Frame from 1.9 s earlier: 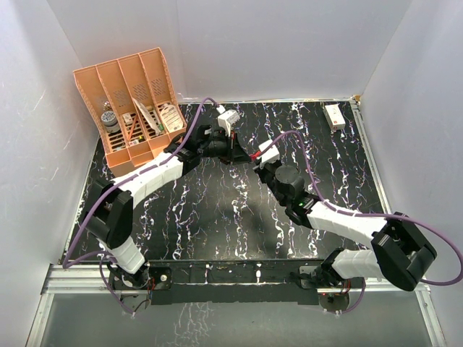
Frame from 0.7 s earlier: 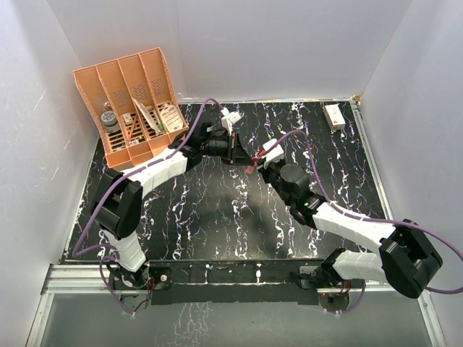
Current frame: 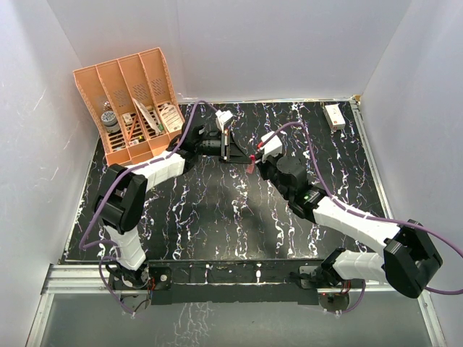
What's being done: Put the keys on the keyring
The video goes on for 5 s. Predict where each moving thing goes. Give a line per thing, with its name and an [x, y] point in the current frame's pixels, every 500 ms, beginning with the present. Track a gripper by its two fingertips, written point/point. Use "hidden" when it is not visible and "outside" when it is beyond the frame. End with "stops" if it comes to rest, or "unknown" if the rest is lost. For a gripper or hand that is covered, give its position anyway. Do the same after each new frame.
robot's left gripper: [252, 162]/[252, 162] [250, 164]/[250, 164] [249, 162]/[249, 162] [247, 166]/[248, 166] [248, 166]/[248, 166] [247, 171]/[247, 170] [247, 170]/[247, 170] [247, 170]/[247, 170] [247, 169]/[247, 169] [248, 169]/[247, 168] [243, 162]/[242, 159]
robot's right gripper: [256, 156]/[260, 154] [254, 155]/[257, 153] [258, 152]/[262, 150] [259, 147]/[269, 144] [249, 157]/[257, 153] [248, 157]/[253, 154] [246, 160]/[251, 157] [246, 160]/[248, 158] [245, 161]/[247, 160] [246, 160]/[247, 160] [251, 156]/[251, 156]

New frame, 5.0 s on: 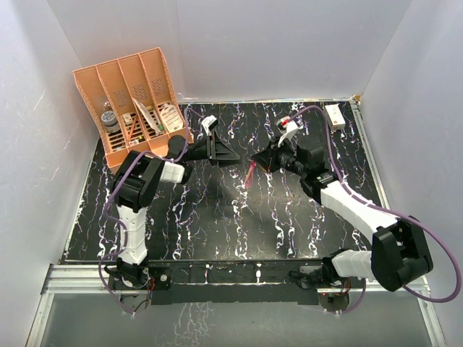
keyring with pink strap: [250, 173] [259, 169] [255, 171] [254, 171] [254, 172] [254, 169] [253, 165] [253, 161] [253, 165] [252, 163] hidden
robot's left gripper: [242, 161]/[241, 157] [246, 155]/[247, 152] [250, 158]/[254, 154] [248, 155]/[252, 151] [249, 156]/[252, 152] [251, 157]/[252, 153] [252, 156]/[252, 155] [252, 155]/[252, 154] [253, 159]/[253, 158] [252, 160]/[252, 160] [253, 164]/[253, 164]

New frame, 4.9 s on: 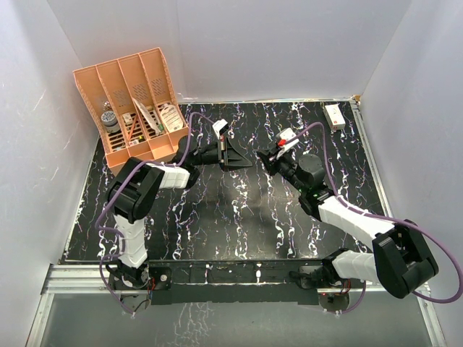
keyring with pink strap: hidden hidden [258, 165] [254, 165] [255, 161] [254, 159] [253, 158] stops
robot's left gripper: [253, 164]/[253, 164] [245, 155]/[248, 153] [241, 161]/[247, 159] [239, 154]/[246, 151] [244, 146]/[249, 140] [246, 147]/[250, 140] [248, 147]/[250, 142] [249, 147]/[251, 143] [250, 145]/[250, 145] [250, 147]/[250, 147] [251, 151]/[251, 151]

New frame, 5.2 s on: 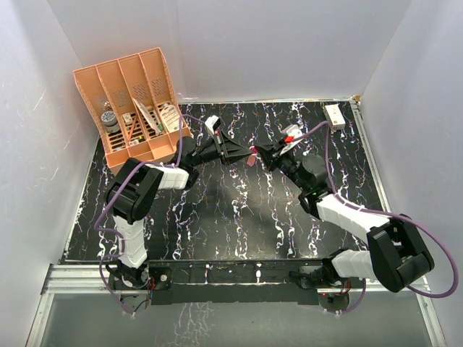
robot's left gripper: [253, 152]/[253, 152] [254, 157]/[253, 157] [253, 157]/[253, 156] [253, 156]/[253, 156] [253, 156]/[253, 155] [256, 162]/[256, 161] [255, 159]/[255, 158] stops
robot's right gripper: [256, 144]/[257, 143] [254, 149]/[254, 148] [252, 147]/[253, 146] [252, 146]/[252, 145] [249, 142]/[250, 139] [251, 134]/[253, 130] [266, 131]/[271, 127] [268, 140]/[274, 138] [267, 151]/[273, 148] [264, 157]/[270, 152] [260, 157]/[266, 152]

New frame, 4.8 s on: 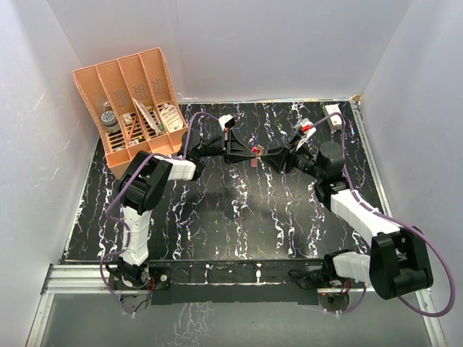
keyring with pink strap: [255, 157] [258, 158] [256, 162] [256, 161] [255, 160] [255, 158] [257, 155] [257, 153] [256, 157] [254, 147] [248, 141]
yellow key: [260, 150] [261, 151] [260, 153] [260, 151] [260, 152] [261, 154] [263, 153] [263, 153] [264, 151] [261, 137] [254, 133]
robot's left gripper: [256, 156]/[256, 155] [259, 158]/[259, 157] [258, 161]/[258, 160] [258, 158]/[258, 157] [259, 155]/[259, 155] [260, 154]/[260, 153] [256, 151]/[256, 151] [254, 150]/[254, 149] [245, 154]/[244, 150] [238, 155]/[237, 150] [233, 148]/[234, 144]
robot's right gripper: [262, 156]/[268, 151] [260, 155]/[265, 151] [263, 152]/[263, 151] [264, 150]/[264, 150] [262, 152]/[262, 151] [261, 152]/[262, 151] [265, 148]/[266, 147] [266, 150]/[266, 150] [267, 150]/[268, 149] [264, 131]/[264, 131] [257, 129]/[257, 129]

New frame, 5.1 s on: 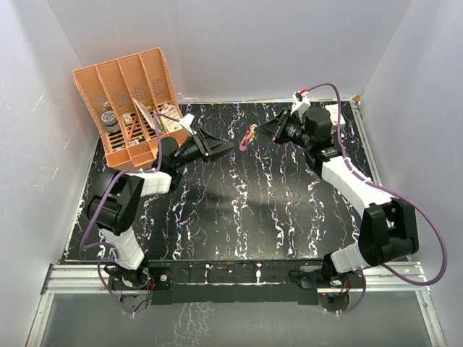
yellow key: [252, 133] [249, 129] [249, 128] [248, 129] [248, 132] [248, 134] [249, 136] [252, 147] [250, 153] [245, 150] [247, 150]
robot's left gripper: [232, 148]/[233, 144] [238, 154]/[241, 148] [236, 157]/[252, 157] [225, 154]/[246, 161] [226, 143]/[247, 150] [237, 140]/[251, 146] [244, 141]/[245, 141] [234, 131]/[235, 131] [231, 128]/[232, 128] [230, 126]/[231, 127] [227, 124]/[228, 124]
robot's right gripper: [255, 128]/[256, 129] [253, 126]/[253, 126] [253, 125]/[253, 125] [252, 126]/[252, 126] [253, 130]/[253, 130] [253, 131]/[253, 131] [253, 132]/[253, 132] [256, 143]/[261, 144] [264, 140]/[277, 143] [269, 144]/[287, 147] [272, 143]/[293, 147]

